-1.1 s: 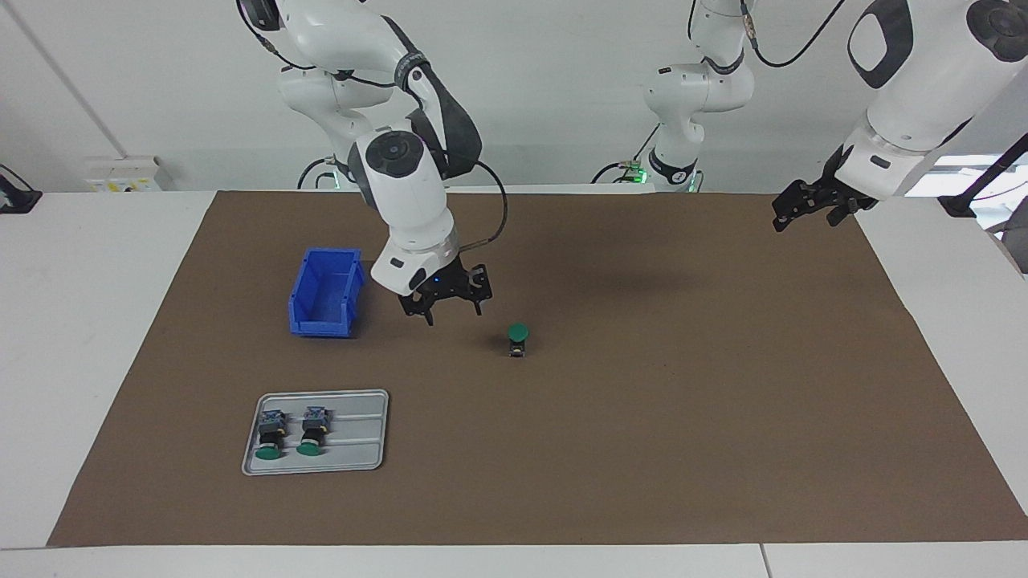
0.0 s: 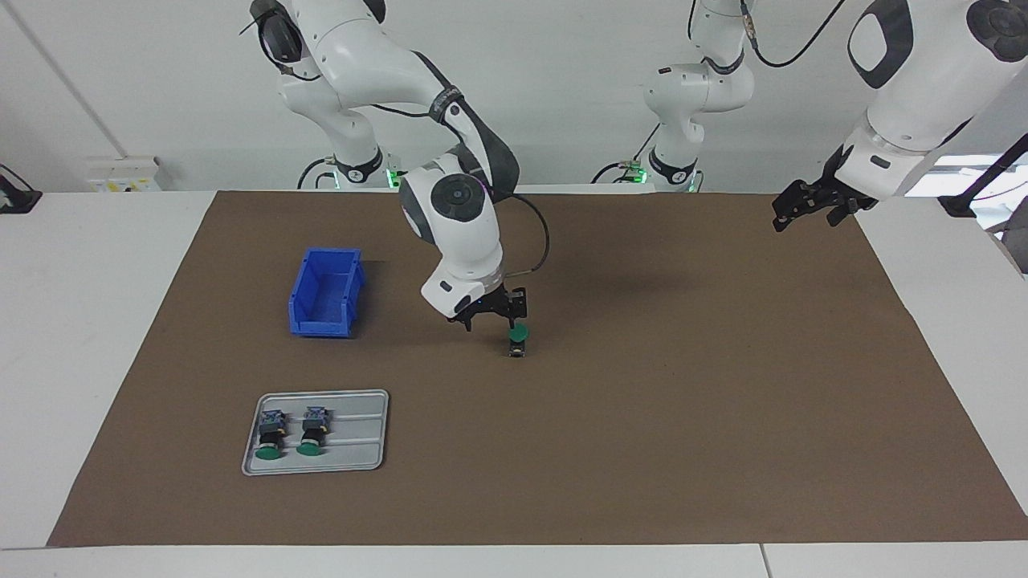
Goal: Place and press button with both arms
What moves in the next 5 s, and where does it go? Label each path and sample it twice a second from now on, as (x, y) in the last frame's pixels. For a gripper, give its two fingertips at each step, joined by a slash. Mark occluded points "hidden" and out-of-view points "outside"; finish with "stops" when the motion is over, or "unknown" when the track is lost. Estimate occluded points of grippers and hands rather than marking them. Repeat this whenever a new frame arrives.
green-capped push button: (517, 340) (517, 340) (517, 340) (517, 340) (517, 340) (517, 340) (509, 339) (455, 326) (366, 304) (314, 278) (310, 272)
robot's right gripper: (470, 328)/(509, 326) (487, 336)/(526, 333) (500, 345)/(538, 340) (493, 349)/(529, 346) (503, 342)/(538, 339) (507, 340)/(528, 338) (502, 339)/(521, 337) (445, 322)/(467, 323) (345, 297)/(368, 304) (306, 269)/(324, 281) (302, 261)/(319, 272)

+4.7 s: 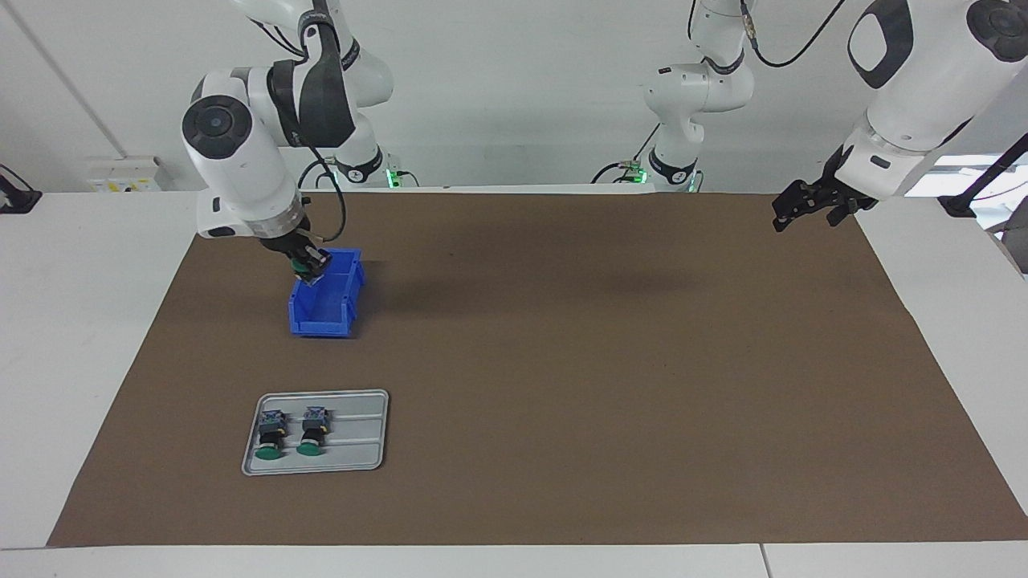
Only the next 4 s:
green-capped push button: (305, 270) (312, 272) (318, 276) (320, 282) (322, 286) (324, 289) stops
robot's right gripper: (298, 260)/(316, 272) (307, 267)/(323, 277) (311, 269)/(327, 277) (312, 277)/(328, 284) (315, 281)/(332, 288) (317, 284)/(334, 291) (311, 280)/(340, 292) (306, 273)/(342, 287) (291, 253)/(333, 265)

